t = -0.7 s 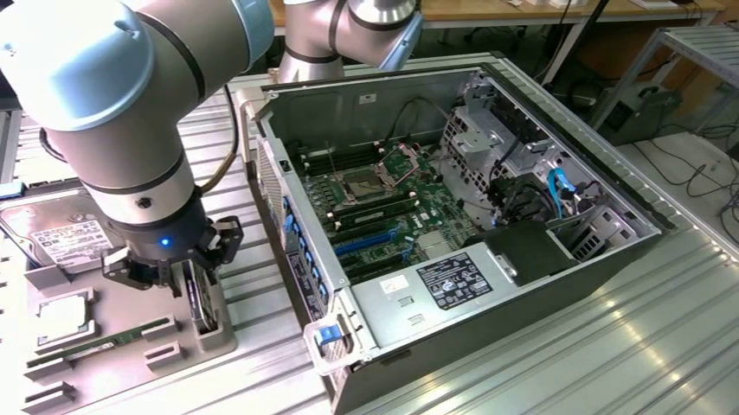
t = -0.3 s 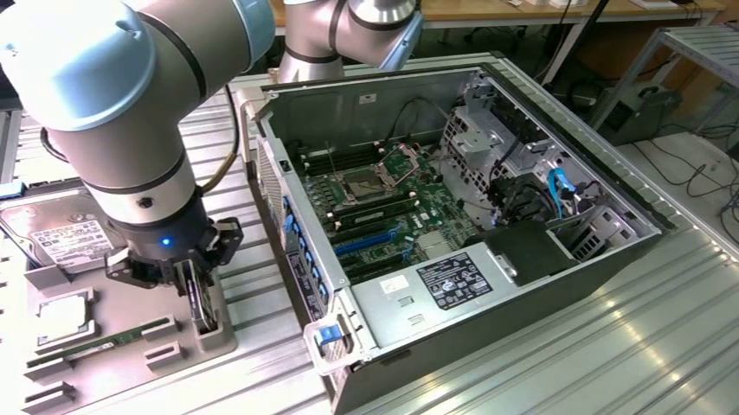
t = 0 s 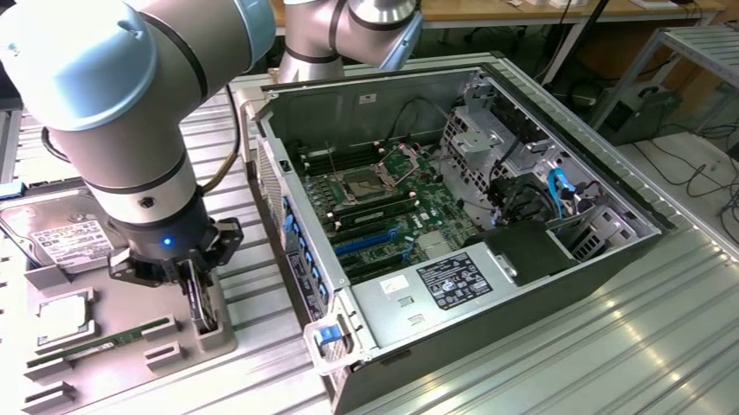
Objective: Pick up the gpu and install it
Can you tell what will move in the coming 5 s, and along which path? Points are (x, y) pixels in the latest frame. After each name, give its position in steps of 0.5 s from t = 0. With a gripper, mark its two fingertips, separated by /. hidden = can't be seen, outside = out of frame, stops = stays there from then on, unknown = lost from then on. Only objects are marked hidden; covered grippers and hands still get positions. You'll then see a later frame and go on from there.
graphics card: (199, 293) (199, 293) (200, 293) (199, 292) (199, 292) (197, 289) (196, 286) (194, 283) (193, 280) (192, 277) (190, 274)
gripper: (208, 281)/(186, 288) (206, 282)/(190, 287) (206, 282)/(191, 287) (206, 282)/(191, 287) (205, 280)/(190, 285) (203, 274)/(187, 280) (201, 268)/(185, 273) stops

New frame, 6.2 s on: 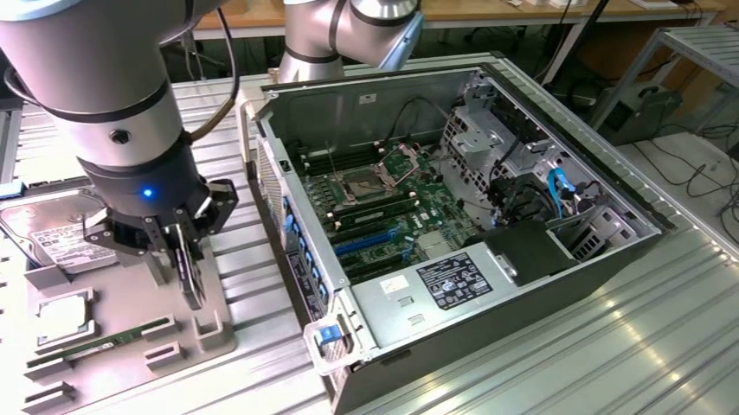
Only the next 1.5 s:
graphics card: (187, 266) (185, 262) (183, 257) (182, 251)
gripper: (196, 254)/(179, 259) (195, 249)/(177, 255) (193, 245)/(175, 250) (191, 239)/(173, 245)

